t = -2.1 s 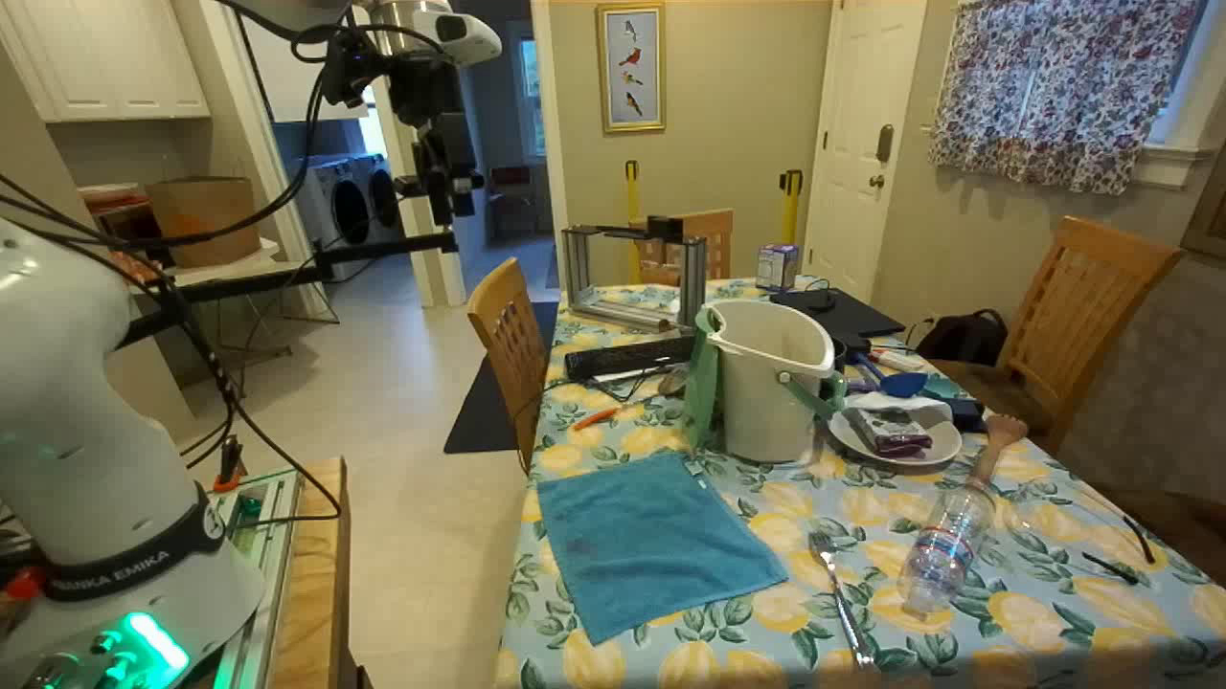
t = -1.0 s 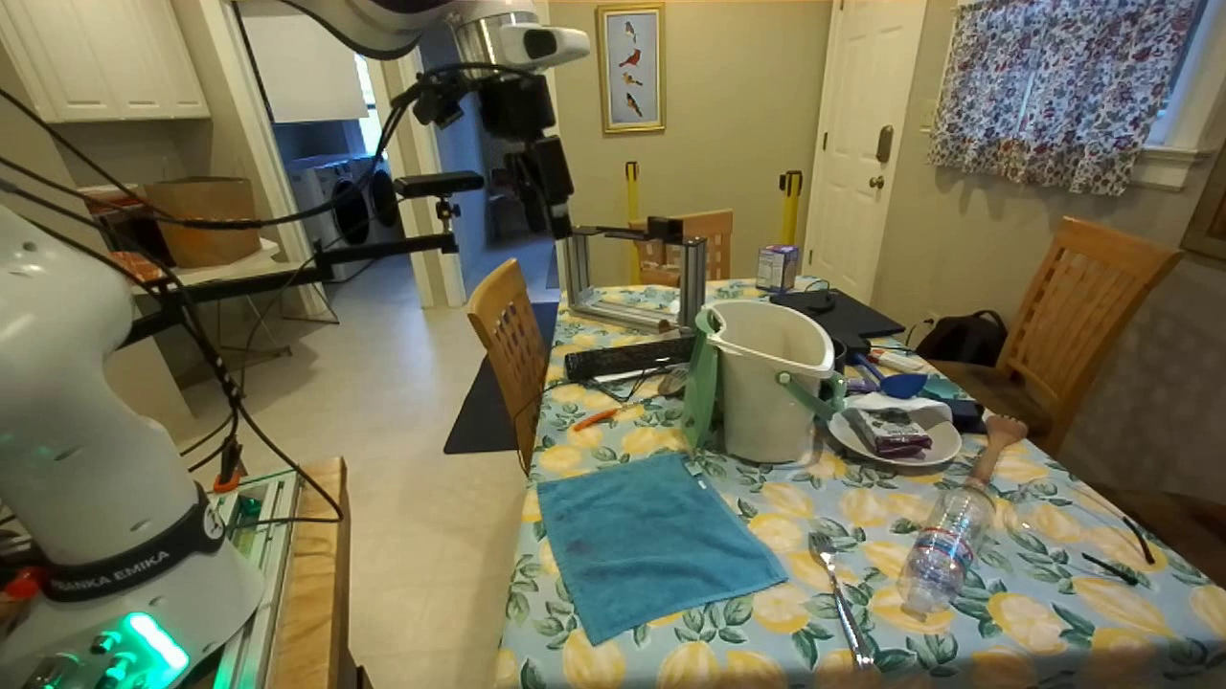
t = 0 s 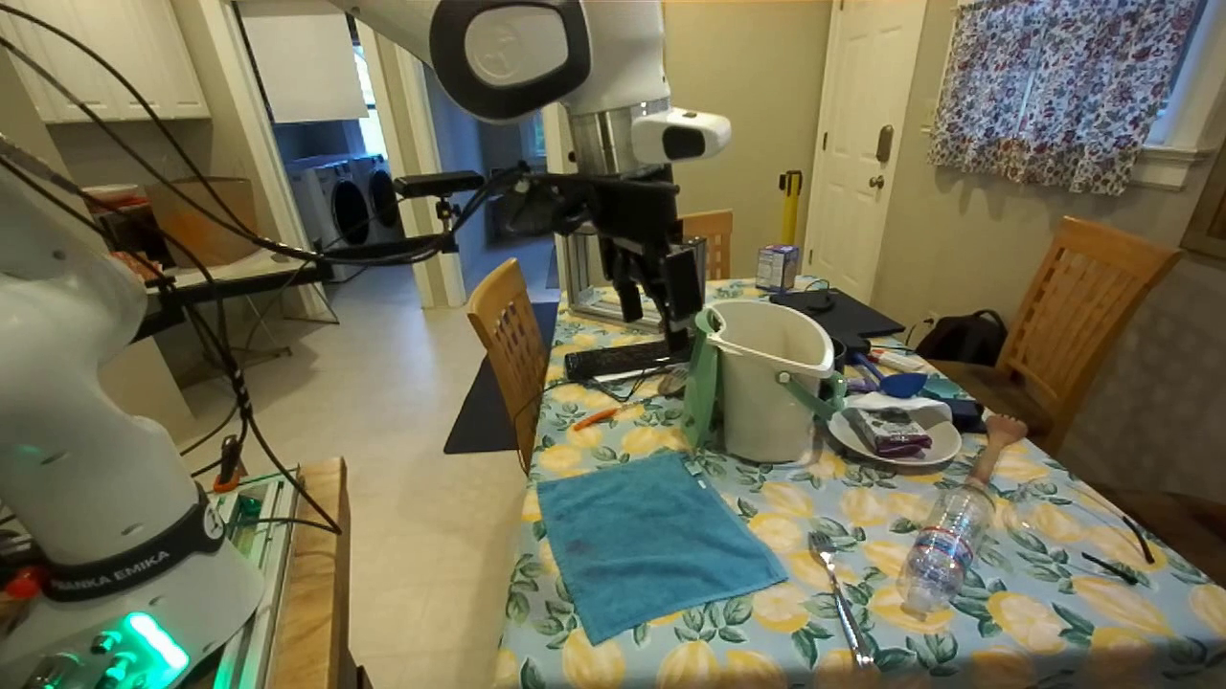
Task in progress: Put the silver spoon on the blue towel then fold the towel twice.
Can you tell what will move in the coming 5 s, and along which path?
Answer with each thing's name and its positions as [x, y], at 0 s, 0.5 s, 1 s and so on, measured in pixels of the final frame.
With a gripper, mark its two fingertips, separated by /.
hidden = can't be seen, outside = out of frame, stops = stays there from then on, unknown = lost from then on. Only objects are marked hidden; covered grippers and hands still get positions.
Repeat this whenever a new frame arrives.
gripper: [679, 349]/[638, 322] [680, 353]/[636, 327] [709, 412]/[654, 384] [764, 459]/[701, 429] [782, 476]/[719, 444] [799, 501]/[735, 467] [826, 535]/[758, 503] [833, 537]/[765, 505] [832, 540]/[762, 514] [841, 561]/[768, 540] [864, 574]/[792, 557]

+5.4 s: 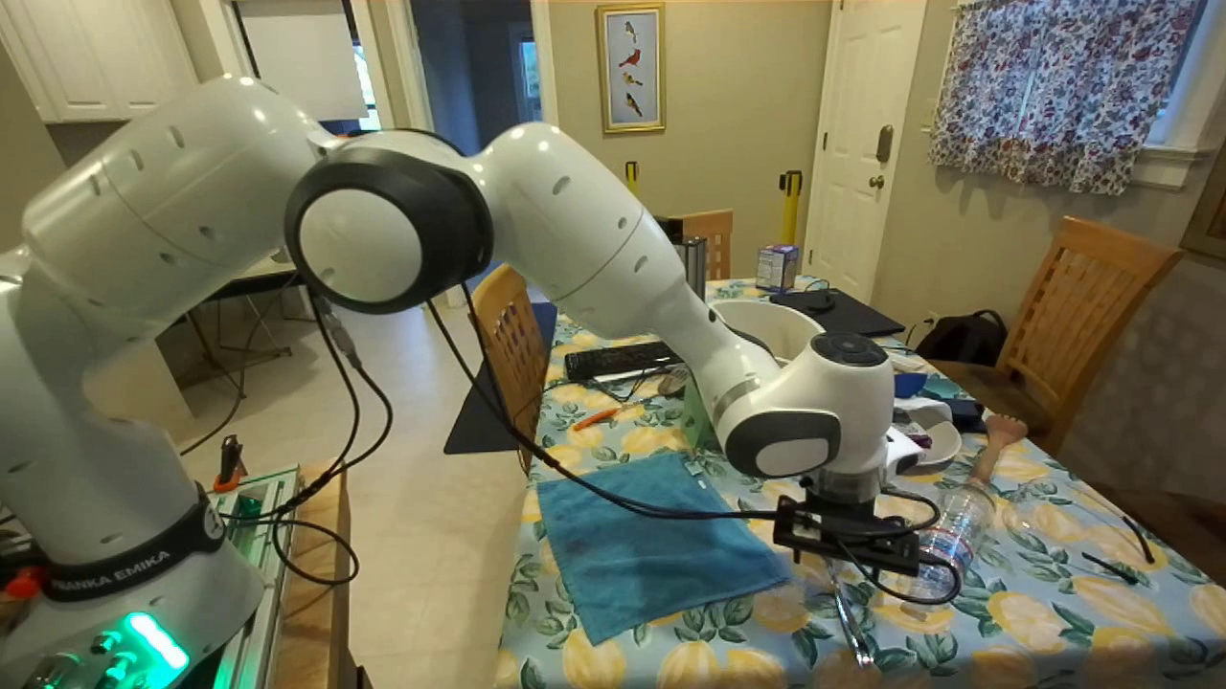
silver spoon: [841, 597] [841, 595] [841, 593] [834, 586] [799, 558] [764, 530] [732, 509] [703, 499] [678, 493] [657, 492] [639, 499]
gripper: [871, 578]/[800, 561] [866, 577]/[817, 566] [851, 574]/[840, 571] [845, 572]/[840, 570] [822, 542]/[817, 541] [779, 515]/[773, 514] [732, 499]/[727, 498] [717, 487]/[712, 485] [690, 489]/[686, 487] [672, 485]/[667, 483] [654, 490]/[650, 488]

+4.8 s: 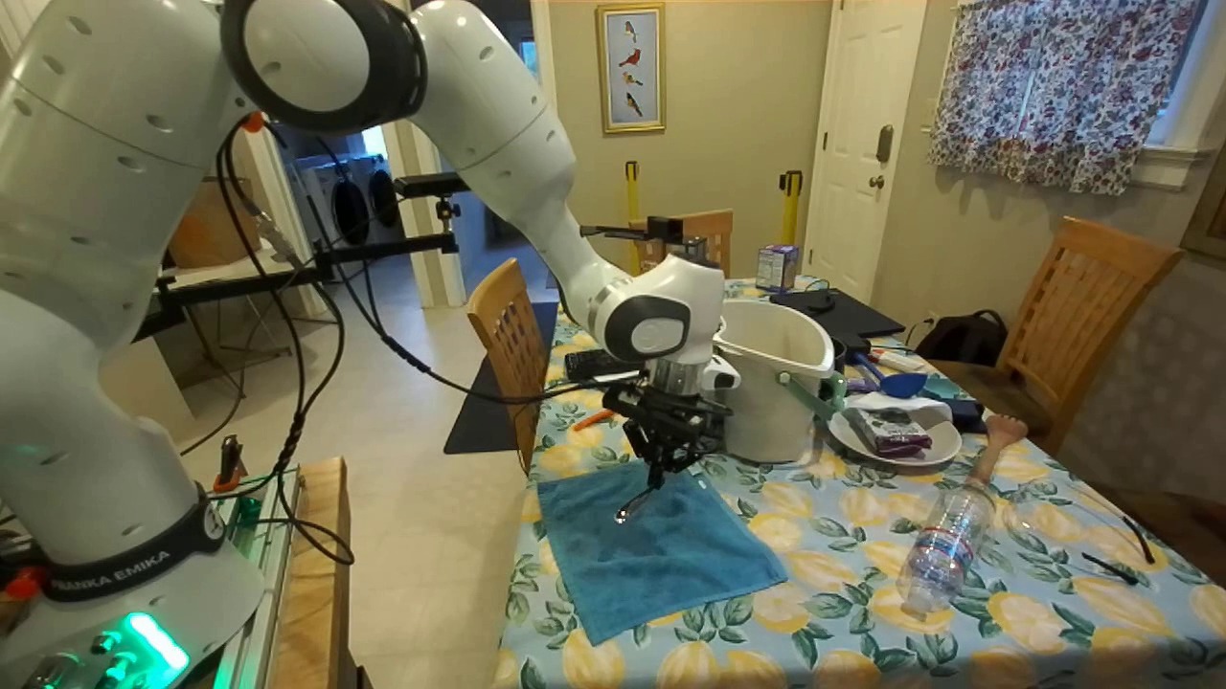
silver spoon: [644, 492] [631, 509] [634, 524] stops
gripper: [660, 486]/[655, 485] [648, 495]/[644, 493] [665, 499]/[636, 486] [752, 524]/[700, 494] [791, 573]/[749, 527] [795, 582]/[759, 534] [788, 596]/[762, 547] [796, 599]/[772, 550] [793, 598]/[773, 553] [795, 595]/[775, 552] [788, 590]/[773, 553]

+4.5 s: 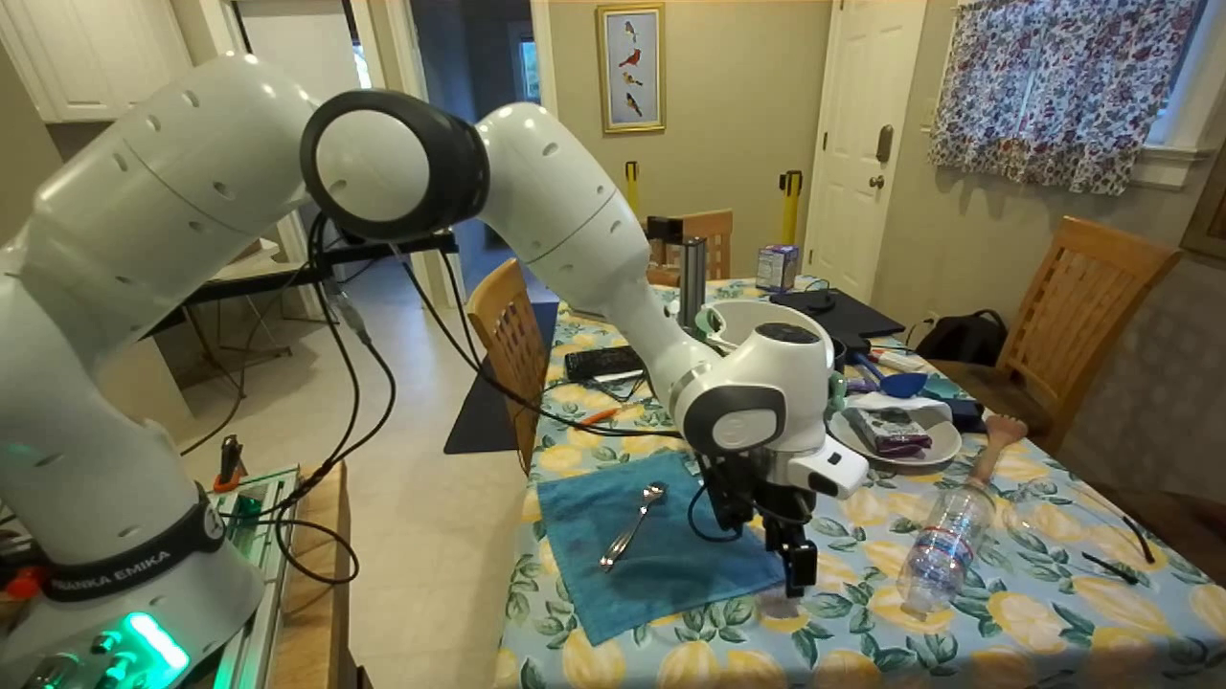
blue towel: [647, 542] [647, 542] [647, 542] [644, 540] [634, 537] [623, 534] [611, 530] [604, 523] stops
gripper: [794, 595]/[774, 553] [788, 590]/[773, 553] [777, 579]/[773, 565] [775, 560]/[774, 557] [743, 500]/[741, 498] [679, 478]/[678, 476] [636, 467]/[635, 465] [598, 459]/[596, 457] [579, 463]/[578, 461] [578, 466]/[576, 464] [592, 468]/[585, 463]

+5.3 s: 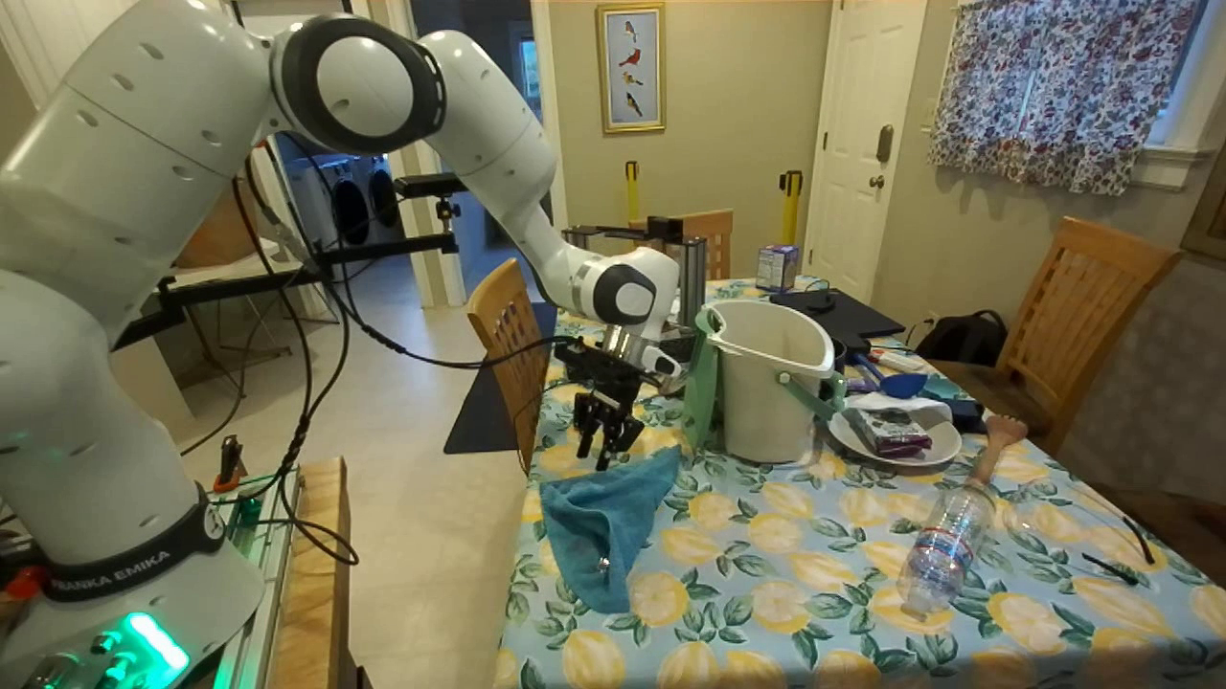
gripper: [602, 470]/[584, 459] [637, 463]/[602, 442] [672, 472]/[635, 448] [692, 472]/[653, 448] [686, 469]/[647, 446] [697, 467]/[658, 445] [696, 465]/[658, 444] [687, 463]/[653, 443] [683, 463]/[668, 455] [680, 460]/[678, 459] [686, 446]/[684, 445]

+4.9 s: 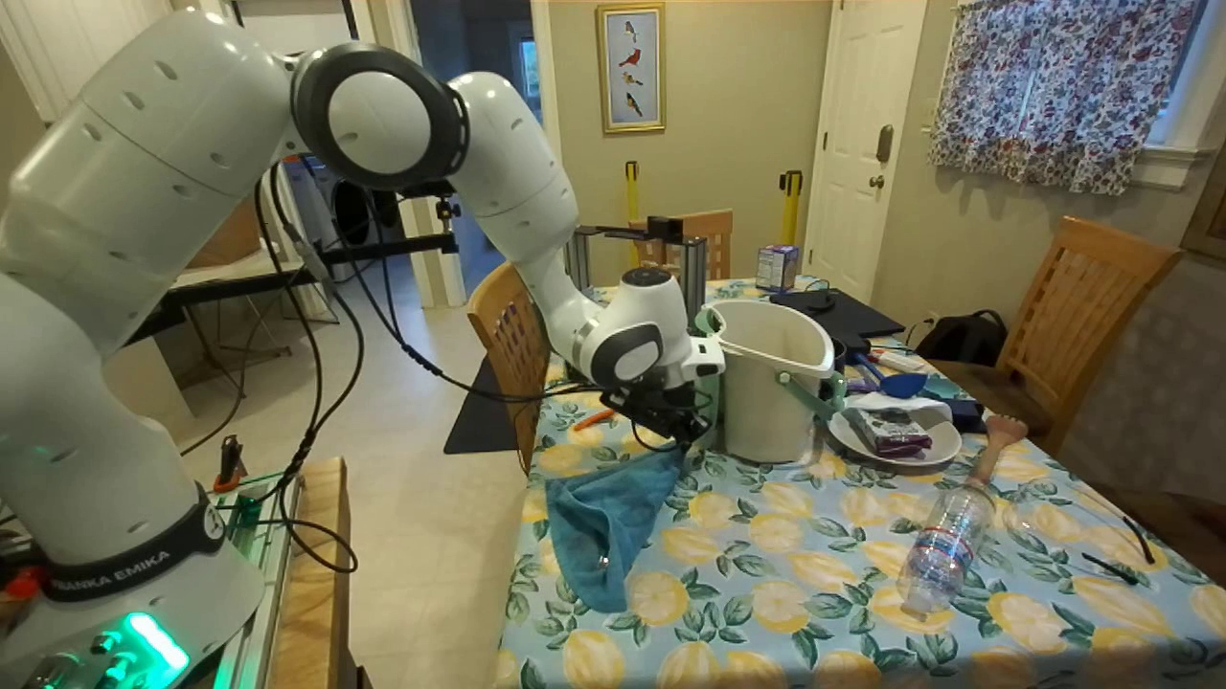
blue towel: [605, 521] [605, 519] [601, 521] [597, 524] [595, 533] [593, 541] stops
gripper: [686, 448]/[684, 448] [669, 439]/[668, 438] [644, 448]/[642, 447] [629, 452]/[627, 451] [633, 463]/[631, 462] [617, 483]/[615, 482] [623, 502]/[615, 497] [647, 497]/[618, 479] [673, 477]/[631, 455] [658, 478]/[617, 457] [637, 490]/[596, 465]

